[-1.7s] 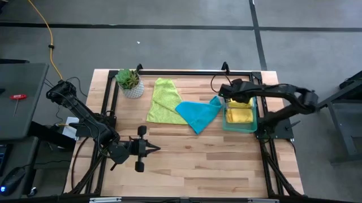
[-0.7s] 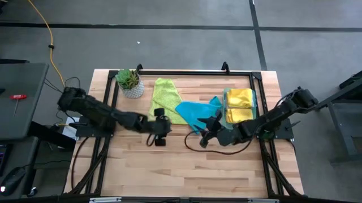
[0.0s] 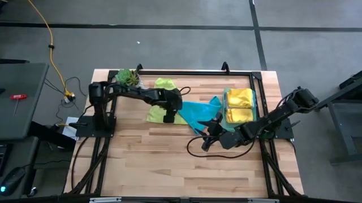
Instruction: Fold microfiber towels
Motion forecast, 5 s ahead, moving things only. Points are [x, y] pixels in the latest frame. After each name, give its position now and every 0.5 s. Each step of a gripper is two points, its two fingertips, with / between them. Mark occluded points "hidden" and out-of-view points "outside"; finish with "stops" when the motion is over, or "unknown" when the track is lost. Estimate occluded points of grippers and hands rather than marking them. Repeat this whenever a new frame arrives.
blue microfiber towel: [199, 113] [199, 113] [199, 113] [199, 113] [199, 113] [199, 113] [197, 111] [186, 117] [177, 132] [176, 138] [176, 141]
robot's left gripper: [176, 108]/[175, 113] [176, 106]/[176, 110] [175, 106]/[175, 110] [174, 105]/[175, 108] [174, 105]/[174, 109] [174, 105]/[174, 105] [176, 100]/[176, 100] [171, 117]/[171, 117] [167, 159]/[167, 159] [159, 175]/[159, 175] [163, 177]/[162, 181]

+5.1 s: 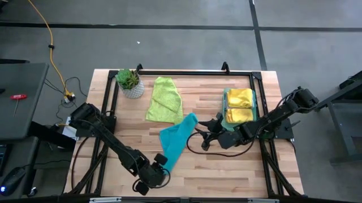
blue microfiber towel: [175, 141] [175, 141] [175, 141] [175, 141] [175, 141] [175, 141] [176, 141] [178, 143] [183, 148] [188, 153] [189, 154]
robot's left gripper: [162, 176]/[159, 181] [160, 156]/[157, 163] [154, 135]/[154, 143] [153, 137]/[152, 145] [153, 137]/[152, 145] [153, 136]/[153, 144] [153, 136]/[153, 144] [153, 136]/[152, 143] [156, 137]/[155, 145] [162, 137]/[162, 143] [163, 140]/[163, 146]
robot's right gripper: [195, 128]/[198, 122] [179, 128]/[181, 122] [173, 132]/[172, 127] [171, 130]/[171, 125] [171, 131]/[171, 127] [171, 132]/[171, 129] [172, 128]/[172, 128] [186, 143]/[186, 143] [203, 160]/[203, 160] [211, 170]/[211, 170] [211, 170]/[211, 170]

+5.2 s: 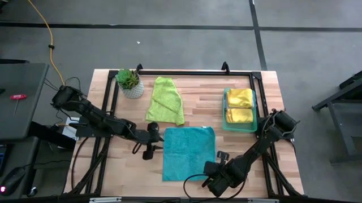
robot's left gripper: [164, 142]/[163, 148] [160, 153]/[159, 159] [163, 176]/[160, 182] [166, 179]/[163, 186] [166, 179]/[166, 180] [166, 179]/[166, 179] [166, 179]/[166, 179] [165, 180]/[165, 180] [165, 180]/[165, 180] [163, 178]/[163, 178] [160, 178]/[160, 178]
robot's right gripper: [212, 172]/[212, 172] [215, 178]/[216, 173] [214, 176]/[215, 172] [213, 175]/[214, 170] [214, 175]/[215, 170] [219, 179]/[220, 174] [220, 184]/[220, 179] [219, 187]/[219, 182] [220, 187]/[220, 183] [221, 182]/[221, 181] [220, 183]/[220, 183]

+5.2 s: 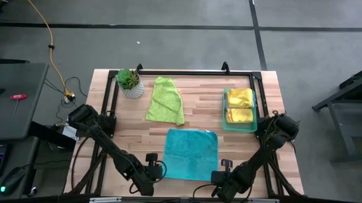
blue microfiber towel: [191, 155] [191, 148] [191, 145] stops
robot's left gripper: [160, 176]/[160, 176] [163, 154]/[163, 154] [166, 138]/[166, 138] [166, 130]/[166, 130] [167, 129]/[167, 129] [167, 127]/[167, 129] [165, 124]/[166, 129] [171, 137]/[171, 143] [172, 140]/[171, 145] [166, 148]/[166, 152] [167, 151]/[167, 153]
robot's right gripper: [219, 181]/[219, 181] [216, 160]/[216, 160] [214, 144]/[214, 144] [216, 140]/[216, 140] [216, 141]/[216, 141] [215, 139]/[217, 138] [220, 135]/[223, 130] [226, 144]/[230, 139] [216, 152]/[218, 147] [212, 161]/[213, 156] [210, 163]/[211, 157]

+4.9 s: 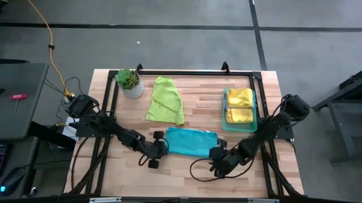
blue microfiber towel: [191, 143] [191, 143] [191, 143] [190, 146] [187, 149] [186, 149] [185, 147] stops
robot's left gripper: [169, 150]/[168, 154] [166, 152]/[166, 152] [166, 152]/[166, 152] [163, 157]/[163, 157] [160, 163]/[160, 163] [161, 156]/[161, 156] [160, 144]/[160, 144] [161, 142]/[161, 142] [162, 138]/[162, 141] [164, 135]/[165, 140] [160, 141]/[160, 146]
robot's right gripper: [209, 163]/[210, 157] [211, 163]/[212, 157] [214, 163]/[214, 157] [215, 160]/[215, 159] [212, 168]/[212, 168] [210, 155]/[210, 155] [210, 149]/[210, 149] [210, 149]/[210, 148] [207, 146]/[210, 142] [215, 148]/[218, 143] [220, 159]/[224, 156]

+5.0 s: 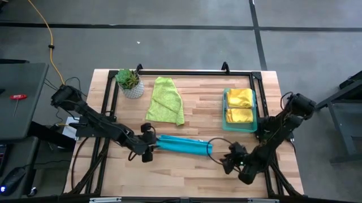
robot's left gripper: [160, 141]/[160, 146] [155, 138]/[155, 142] [157, 141]/[157, 142] [158, 144]/[158, 144] [158, 146]/[158, 146] [164, 150]/[164, 150] [169, 150]/[169, 150] stops
robot's right gripper: [220, 159]/[224, 156] [210, 152]/[216, 149] [207, 152]/[213, 151] [205, 153]/[210, 151] [207, 152]/[208, 151] [211, 147]/[211, 147] [202, 147]/[202, 147] [191, 144]/[191, 144] [182, 144]/[182, 144] [178, 142]/[179, 142] [173, 147]/[176, 143]

